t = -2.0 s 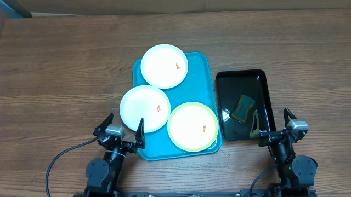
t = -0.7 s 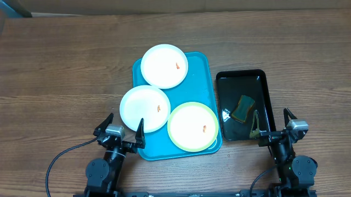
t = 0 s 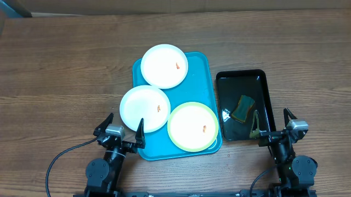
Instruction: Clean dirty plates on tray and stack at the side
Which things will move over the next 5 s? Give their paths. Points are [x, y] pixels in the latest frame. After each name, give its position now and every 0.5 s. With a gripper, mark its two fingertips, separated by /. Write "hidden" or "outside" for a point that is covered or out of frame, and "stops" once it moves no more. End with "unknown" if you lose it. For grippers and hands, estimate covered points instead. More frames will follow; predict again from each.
robot's left gripper: [113, 115]/[141, 119] [113, 115]/[141, 119] [113, 115]/[141, 119] [113, 115]/[141, 119] [114, 115]/[141, 118] [120, 113]/[146, 119] [114, 102]/[143, 104] [121, 94]/[150, 91] [132, 118]/[160, 117] [129, 126]/[159, 125] [131, 125]/[161, 126]
robot's right gripper: [258, 111]/[285, 110] [258, 111]/[285, 110] [258, 111]/[285, 110] [258, 111]/[285, 110] [258, 111]/[285, 110] [250, 114]/[274, 108] [255, 109]/[279, 106] [250, 86]/[274, 91] [244, 99]/[258, 106] [242, 108]/[247, 111] [240, 102]/[251, 107]

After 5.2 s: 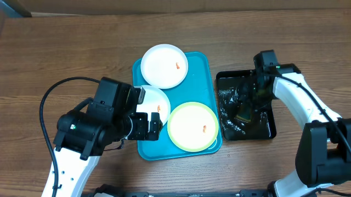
green and yellow sponge: [245, 111] [243, 112] [242, 113] [243, 117] [243, 120] [241, 119] [208, 123] [197, 128] [194, 133] [206, 134] [215, 129]
black water tray: [246, 105] [246, 105] [246, 105] [246, 105] [246, 105] [246, 105] [246, 105] [246, 105] [246, 105] [257, 102] [260, 102]
robot's left gripper: [131, 125]/[161, 125] [134, 128]/[164, 127] [135, 131]/[164, 130] [145, 140]/[171, 138] [154, 132]/[170, 131] [162, 135]/[170, 134] [168, 133]/[168, 133] [168, 133]/[168, 133] [167, 134]/[167, 134] stops
robot's right gripper: [238, 102]/[251, 107] [244, 114]/[244, 114] [239, 103]/[251, 109] [244, 114]/[244, 114] [246, 113]/[246, 113] [243, 119]/[243, 119] [207, 126]/[207, 126] [196, 125]/[196, 125] [196, 133]/[196, 133] [214, 133]/[214, 133] [218, 128]/[218, 128]

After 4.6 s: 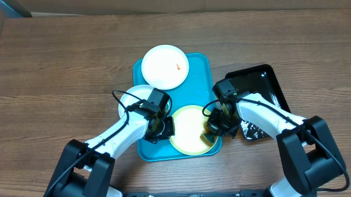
yellow-green plate: [194, 130] [192, 130] [191, 130] [195, 125] [200, 119] [229, 89] [249, 74] [254, 69] [254, 68] [244, 70] [213, 70]
green and yellow sponge: [210, 134] [216, 127] [244, 96] [249, 98] [251, 106] [251, 106] [251, 106] hidden hidden hidden hidden
robot's left gripper: [168, 135]/[168, 135] [166, 135]/[167, 135] [166, 135]/[166, 135] [167, 135]/[167, 135] [174, 120]/[174, 120] [194, 77]/[194, 77] [220, 73]/[220, 73] [235, 61]/[235, 61] [240, 60]/[240, 60] [238, 60]/[238, 60] [230, 65]/[230, 65]
robot's right gripper: [215, 133]/[215, 133] [219, 124]/[219, 124] [249, 94]/[250, 94] [253, 100]/[260, 104] [262, 94]/[276, 101] [296, 97]/[306, 112] [296, 99]/[305, 115] stops

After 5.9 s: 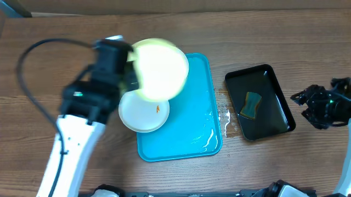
yellow-green plate: [157, 70] [125, 86] [94, 102] [87, 104] stops
green and yellow sponge: [251, 106] [251, 106] [251, 106] [251, 106] [250, 105] [245, 106] [238, 108] [234, 109] stops
black water tray: [260, 102] [260, 102] [260, 102] [260, 102] [259, 102] [254, 103] [249, 104] stops
robot's left gripper: [123, 74]/[123, 74] [66, 102]/[66, 102] [59, 118]/[61, 115] [49, 117]/[71, 96] [70, 91]/[99, 77] [80, 96]/[109, 84] [101, 96]/[128, 89] [110, 115]/[133, 109] [113, 117]/[119, 116] [121, 119]/[124, 119] [104, 117]/[121, 112]
robot's right gripper: [292, 98]/[302, 113] [272, 98]/[285, 109] [272, 99]/[286, 111] [269, 104]/[278, 111] [248, 113]/[253, 116] [226, 115]/[230, 117] [226, 114]/[234, 116] [231, 104]/[244, 107] [232, 106]/[245, 110] stops

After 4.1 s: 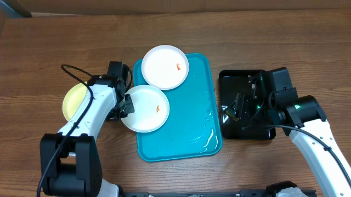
pale blue plate: [144, 108] [144, 108] [144, 108] [144, 112] [150, 113] [160, 110] [164, 113] [169, 115] stops
green and yellow sponge: [234, 108] [234, 108] [234, 108] [234, 108] [234, 108] [234, 109] [234, 111] [239, 114] [240, 116] [233, 117] [202, 119]
robot's left gripper: [117, 115]/[118, 115] [115, 120]/[127, 118] [107, 118]/[121, 114] [116, 121]/[122, 120] [121, 120]/[121, 120] [138, 112]/[138, 112] [138, 119]/[138, 119] [145, 119]/[145, 119] stops
robot's right gripper: [232, 106]/[245, 110] [234, 106]/[247, 110] [234, 106]/[248, 110] [234, 106]/[248, 110] [234, 105]/[249, 110] [233, 105]/[246, 109] [235, 109]/[243, 111] [243, 114]/[246, 115] [242, 111]/[243, 111] [239, 108]/[239, 108] [194, 109]/[194, 109]

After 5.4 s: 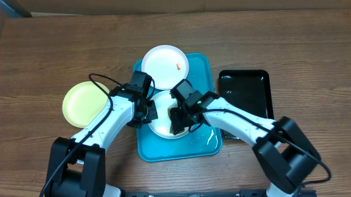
pale blue plate: [172, 114] [172, 114] [172, 113] [172, 112] [173, 112] [174, 113] [171, 112] [175, 105] [189, 87] [219, 76] [230, 79]
green and yellow sponge: [176, 120] [176, 120] [176, 120] [178, 119] [186, 116] [194, 113] [222, 105] [239, 101] [241, 102] stops
robot's left gripper: [146, 119]/[147, 119] [146, 120]/[146, 120] [140, 117]/[151, 114] [146, 117]/[148, 117] [146, 117]/[146, 117] [149, 120]/[150, 120] [144, 122]/[144, 122] [142, 110]/[142, 109] [158, 88]/[159, 88] [201, 71]/[201, 71] [210, 72]/[210, 72]
robot's right gripper: [177, 121]/[177, 121] [178, 120]/[178, 120] [179, 120]/[179, 120] [179, 120]/[179, 120] [192, 117]/[192, 117] [200, 113]/[200, 113] [228, 99]/[228, 99] [238, 106]/[250, 110] [261, 89]/[273, 98] [279, 93]/[289, 104] [278, 93]/[289, 104]

